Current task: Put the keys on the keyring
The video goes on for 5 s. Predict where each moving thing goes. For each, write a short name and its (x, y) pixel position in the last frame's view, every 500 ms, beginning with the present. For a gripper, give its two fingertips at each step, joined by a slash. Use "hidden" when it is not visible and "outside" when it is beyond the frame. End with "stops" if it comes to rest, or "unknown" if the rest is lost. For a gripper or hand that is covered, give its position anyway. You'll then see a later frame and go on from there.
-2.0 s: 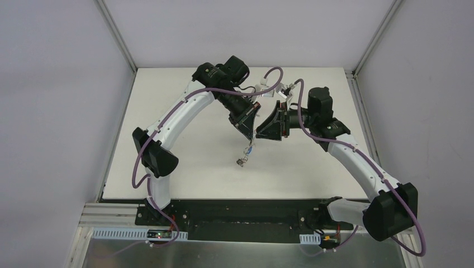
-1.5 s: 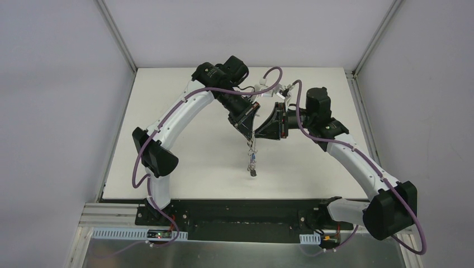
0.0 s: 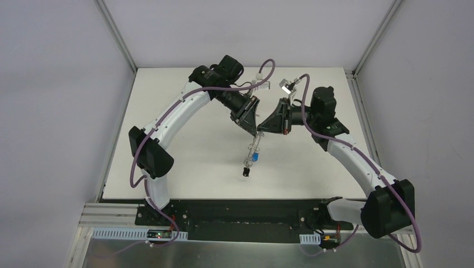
large flat metal keyring: (253, 150) (258, 142) (262, 140) (258, 138) (254, 141) (254, 145) (254, 147) (255, 147) (253, 145) (257, 148) (257, 148)
key with blue tag: (256, 156) (265, 142) (270, 139) (265, 142) (263, 143) (262, 146) (259, 147) (259, 146) (256, 147) (265, 141) (259, 146)
key with black head: (246, 172) (256, 160) (260, 155) (253, 152) (247, 154) (250, 157) (254, 158) (256, 158) (241, 163) (258, 163) (259, 170)

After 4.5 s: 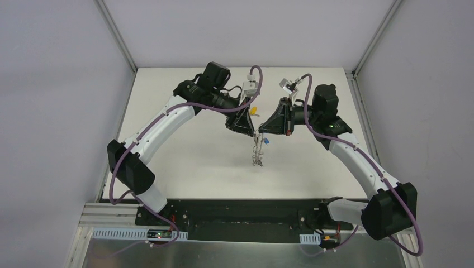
key with blue tag: (266, 141) (259, 147) (261, 147) (260, 149) (254, 149) (254, 144) (264, 147) (258, 150) (247, 154) (247, 155) (253, 151)

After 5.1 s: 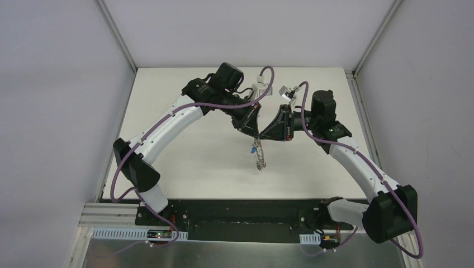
key with blue tag: (254, 150) (250, 149) (256, 148) (258, 148) (256, 152) (247, 152) (259, 151) (254, 152) (255, 154) (264, 147) (252, 149)

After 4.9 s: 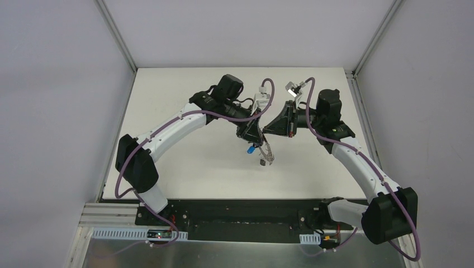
large flat metal keyring: (265, 146) (265, 146) (259, 149) (262, 140) (268, 131) (260, 147) (256, 158) stops
key with blue tag: (252, 149) (253, 150) (262, 150) (259, 141) (257, 129) (258, 132) (257, 137) stops
key with black head: (263, 162) (263, 163) (255, 165) (258, 155) (262, 144) (270, 141) (268, 146) stops
key with black tag: (257, 144) (256, 145) (253, 140) (257, 132) (262, 124) (242, 152) (241, 174) (238, 177) stops
robot's left gripper: (264, 142)/(264, 143) (265, 142)/(265, 143) (261, 137)/(261, 139) (258, 134)/(258, 135) (269, 121)/(270, 121) (250, 148)/(251, 149) (241, 168)/(243, 169) (228, 163)/(234, 169) (203, 126)/(213, 139) (188, 125)/(204, 144) (191, 125)/(206, 144)
robot's right gripper: (262, 130)/(262, 130) (262, 131)/(262, 131) (263, 133)/(263, 133) (263, 135)/(263, 135) (271, 134)/(276, 127) (275, 136)/(282, 128) (277, 139)/(285, 131) (278, 146)/(286, 135) (277, 152)/(287, 138) (276, 158)/(287, 147) (276, 168)/(283, 159)

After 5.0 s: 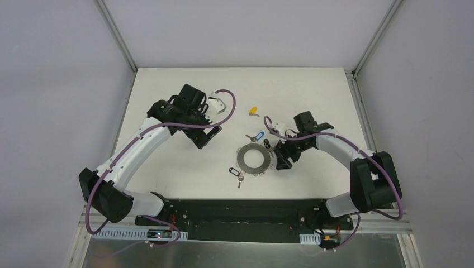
robot's right gripper: (277, 168)/(283, 158) (272, 164)/(275, 152) (273, 166)/(274, 155) (271, 167)/(270, 157) (271, 164)/(271, 160) (269, 162)/(269, 162) (270, 164)/(270, 161) (271, 164)/(270, 157) (270, 165)/(269, 158) stops

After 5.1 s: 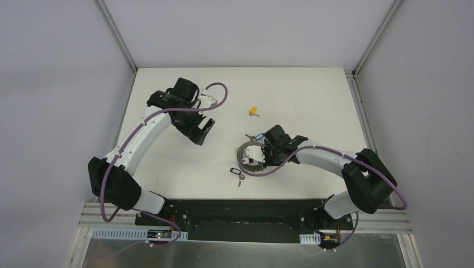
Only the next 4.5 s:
large flat metal keyring: (253, 157) (255, 153) (258, 149) (254, 140) (250, 138) (257, 142) (255, 140) (251, 138) (250, 139) (255, 142)
key with blue tag: (256, 137) (253, 137) (250, 137) (247, 133) (256, 144) (263, 141) (247, 140) (253, 144) (253, 143) (251, 140)
key with black head: hidden hidden (264, 141) hidden (264, 139) (266, 131) hidden (263, 131) (259, 129) hidden
key with black tag: (238, 175) (243, 172) (249, 168) (251, 160) (235, 149) (251, 167) (255, 161) (239, 153) (240, 158) (253, 161)
robot's left gripper: (187, 130)/(202, 143) (192, 131)/(206, 145) (221, 128)/(229, 139) (243, 124)/(246, 134) (253, 127)/(255, 133) (255, 128)/(256, 132) (255, 125)/(255, 131) (250, 117)/(250, 123) (254, 118)/(254, 124) (256, 120)/(257, 123)
robot's right gripper: (270, 161)/(270, 161) (269, 156)/(269, 156) (263, 141)/(263, 141) (260, 128)/(260, 128) (256, 125)/(256, 125) (256, 123)/(256, 123) stops

